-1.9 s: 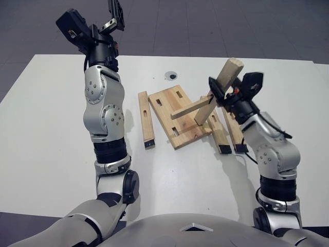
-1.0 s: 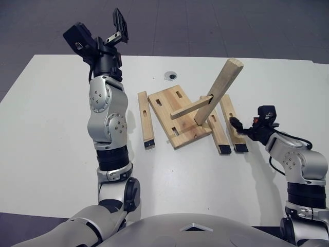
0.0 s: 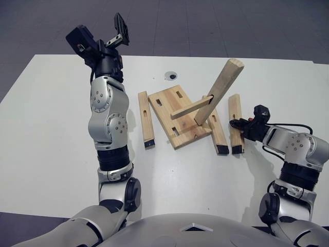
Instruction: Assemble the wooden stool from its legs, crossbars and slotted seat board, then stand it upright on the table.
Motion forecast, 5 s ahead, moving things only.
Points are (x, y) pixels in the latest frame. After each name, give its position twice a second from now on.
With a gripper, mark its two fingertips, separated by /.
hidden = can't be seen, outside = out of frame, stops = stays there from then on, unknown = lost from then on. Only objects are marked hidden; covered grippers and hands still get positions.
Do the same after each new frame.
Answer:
wooden stool leg: (236, 124) (251, 73) (265, 23) (229, 42) (201, 54) (196, 56) (188, 54) (164, 33) (141, 12) (122, 5) (114, 27)
left gripper: (81, 27)/(117, 12) (123, 15)/(154, 7) (164, 2)/(191, 1) (193, 0)/(214, 0) (202, 0)/(219, 0) (198, 5)/(207, 4) (185, 17)/(192, 16) (146, 10)/(154, 9) (108, 3)/(116, 3) (88, 0)/(96, 0) (86, 19)/(94, 17)
right gripper: (230, 122)/(241, 120) (240, 67)/(253, 65) (250, 11)/(265, 11) (220, 57)/(233, 44) (202, 78)/(214, 63) (197, 80)/(210, 66) (195, 86)/(210, 68) (194, 115)/(206, 99) (192, 144)/(202, 130) (179, 157)/(188, 145) (174, 153)/(183, 141)

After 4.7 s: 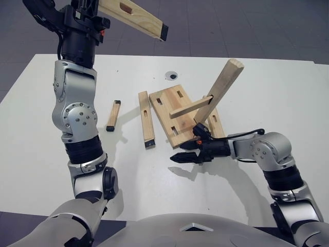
slotted wooden seat board: (179, 116) (178, 109) (176, 104) (176, 104) (176, 104) (173, 105) (173, 105) stops
wooden stool leg: (219, 91) (213, 87) (209, 84) (209, 84) (209, 84) (205, 86) (205, 87) (205, 87) (205, 87) (201, 90) (199, 92)
wooden stool leg: (116, 6) (113, 42) (113, 72) (126, 83) (142, 89) (138, 94) (133, 89) stops
short wooden crossbar: (191, 107) (185, 100) (180, 94) (180, 94) (180, 94) (175, 95) (176, 96) (176, 96) (176, 96) (171, 97) (170, 98)
left gripper: (85, 0)/(93, 0) (87, 31)/(94, 28) (91, 58)/(99, 52) (108, 67)/(115, 62) (126, 73)/(133, 68) (121, 78)/(128, 74) (116, 73)/(122, 68) (116, 72)/(122, 67) (117, 73)/(124, 69) (116, 72)/(125, 69) (118, 71)/(128, 68)
right gripper: (170, 158)/(179, 147) (177, 150)/(185, 138) (193, 134)/(203, 123) (238, 89)/(261, 92) (242, 73)/(275, 80) (236, 77)/(269, 82) (234, 78)/(267, 85) (236, 80)/(268, 87) (238, 81)/(270, 90) (230, 85)/(261, 90) (228, 73)/(262, 76)

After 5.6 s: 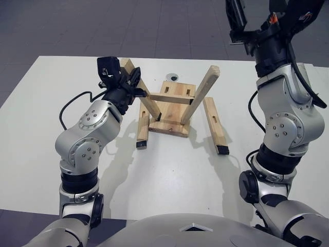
slotted wooden seat board: (174, 109) (177, 108) (179, 107) (181, 105) (182, 104) (181, 105) (183, 105) (187, 105) (192, 105) stops
wooden stool leg: (201, 95) (203, 94) (205, 93) (207, 93) (211, 93) (210, 93) (211, 94) (218, 95) (229, 92) stops
wooden stool leg: (141, 89) (147, 87) (153, 84) (158, 82) (158, 80) (157, 81) (155, 82) (162, 84) (172, 89) stops
short wooden crossbar: (172, 98) (175, 96) (179, 94) (182, 92) (184, 93) (181, 94) (181, 95) (189, 97) (199, 97) stops
left gripper: (127, 69)/(139, 67) (134, 66)/(147, 65) (141, 63)/(154, 62) (148, 60)/(161, 60) (150, 60)/(163, 60) (148, 62)/(161, 63) (150, 75)/(162, 77) (152, 80)/(175, 78) (147, 48)/(171, 39) outside outside
right gripper: (229, 0)/(277, 0) (209, 18)/(253, 11) (190, 37)/(229, 21) (170, 55)/(206, 32) (173, 58)/(201, 25) (166, 34)/(200, 5) (159, 27)/(201, 12) (176, 60)/(211, 47) (188, 67)/(222, 51) (214, 20)/(261, 11) (226, 6)/(275, 2)

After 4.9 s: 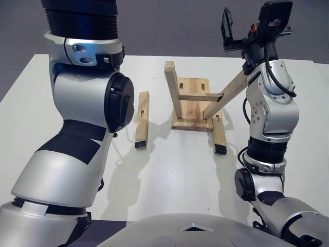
slotted wooden seat board: (193, 104) (193, 104) (193, 104) (189, 107) (185, 110) (185, 110) (185, 110) (185, 110) (184, 110) (187, 110) (179, 114)
wooden stool leg: (232, 92) (232, 92) (232, 92) (230, 93) (228, 95) (228, 95) (227, 95) (226, 95) (225, 98) (229, 97) (220, 101)
wooden stool leg: (174, 90) (174, 90) (174, 90) (172, 96) (170, 102) (170, 102) (170, 102) (168, 102) (166, 101) (172, 103) (161, 108)
short wooden crossbar: (202, 97) (202, 97) (202, 97) (199, 101) (197, 105) (197, 105) (197, 105) (196, 105) (193, 106) (198, 106) (189, 111)
left gripper: outside outside (103, 0)/(147, 2) (122, 24)/(161, 26) (144, 51)/(176, 54) (116, 31)/(155, 30) (107, 27)/(148, 25) (122, 45)/(158, 44) outside (153, 43)/(189, 47) (124, 52)/(161, 53)
right gripper: (226, 7)/(275, 3) (226, 4)/(277, 0) (239, 5)/(290, 4) (247, 4)/(297, 6) (253, 4)/(303, 7) (244, 39)/(286, 40) (236, 60)/(273, 60) (230, 60)/(268, 60) (233, 58)/(271, 59) (244, 54)/(284, 59) (247, 67)/(287, 71)

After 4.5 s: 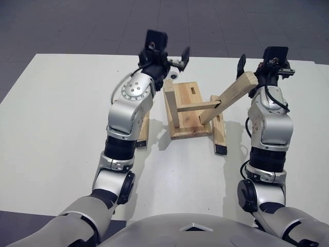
slotted wooden seat board: (187, 110) (179, 114) (172, 117) (173, 117) (173, 117) (177, 116) (182, 114) (182, 113) (182, 108) (183, 103) (187, 102)
wooden stool leg: (229, 97) (220, 101) (213, 104) (214, 104) (215, 104) (221, 97) (229, 85) (229, 82) (228, 72) (227, 64) (225, 58)
wooden stool leg: (172, 103) (161, 108) (154, 112) (155, 113) (156, 113) (171, 113) (194, 112) (197, 110) (205, 102) (212, 95) (226, 89)
wooden stool leg: (218, 125) (223, 124) (226, 123) (227, 123) (227, 123) (227, 123) (227, 123) (228, 123) (232, 120) (231, 120) (235, 119)
short wooden crossbar: (198, 106) (189, 111) (182, 115) (183, 115) (184, 115) (193, 109) (208, 101) (210, 98) (215, 86) (217, 79) (222, 75)
left gripper: (153, 43)/(189, 47) (124, 52)/(161, 53) (103, 63)/(141, 64) (116, 83)/(148, 92) (116, 80)/(147, 93) (81, 44)/(121, 47) (48, 21)/(94, 14) (54, 20)/(99, 11) (63, 20)/(106, 12) (67, 17)/(110, 9) (69, 16)/(112, 8)
right gripper: (244, 54)/(284, 59) (247, 67)/(287, 71) (255, 74)/(293, 78) (277, 57)/(314, 61) (267, 50)/(300, 41) (228, 63)/(256, 36) (210, 89)/(232, 57) (189, 108)/(204, 70) (197, 109)/(210, 76) (172, 99)/(189, 75) (161, 90)/(182, 73)

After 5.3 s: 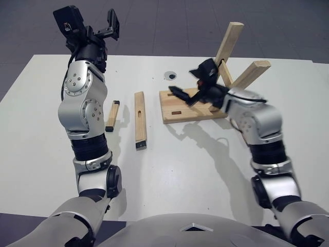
slotted wooden seat board: (192, 105) (193, 105) (192, 105) (194, 115) (199, 110) stops
wooden stool leg: (224, 56) (225, 57) (227, 59) (196, 58) (197, 54) stops
wooden stool leg: (240, 86) (242, 87) (236, 91) (239, 72) (240, 64) stops
short wooden crossbar: (227, 75) (228, 77) (226, 80) (216, 70) (217, 64) (216, 63) (217, 64) (216, 64) (217, 64) hidden hidden
short wooden crossbar: (113, 116) (113, 116) (113, 116) (113, 116) (113, 116) (113, 116) (114, 116) (109, 116) (113, 52) (136, 48) (155, 45)
left gripper: (69, 16)/(112, 9) (73, 21)/(115, 14) (71, 22)/(112, 15) (68, 22)/(110, 15) (67, 24)/(109, 17) (91, 96)/(118, 95) (107, 113)/(121, 113) (105, 112)/(114, 114) (105, 45)/(119, 48) (130, 40)/(143, 45) (150, 35)/(163, 43)
right gripper: (169, 87)/(190, 72) (156, 122)/(174, 107) (153, 121)/(169, 108) (202, 155)/(200, 127) (202, 138)/(203, 112) (233, 49)/(268, 40) (231, 47)/(264, 44) (230, 39)/(263, 38) (176, 25)/(198, 33) (161, 14)/(176, 18) (149, 5)/(158, 6)

